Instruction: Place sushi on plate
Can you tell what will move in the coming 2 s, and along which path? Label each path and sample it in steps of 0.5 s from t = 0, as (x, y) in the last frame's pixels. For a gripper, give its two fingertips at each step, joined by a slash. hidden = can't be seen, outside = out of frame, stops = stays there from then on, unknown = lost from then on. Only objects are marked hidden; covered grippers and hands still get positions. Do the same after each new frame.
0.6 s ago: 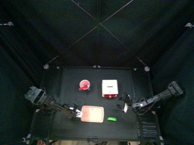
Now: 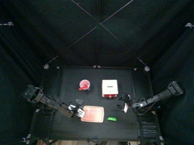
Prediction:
left gripper: (83, 117)/(85, 113) (91, 121)/(92, 117) (95, 120)/(96, 117) stops

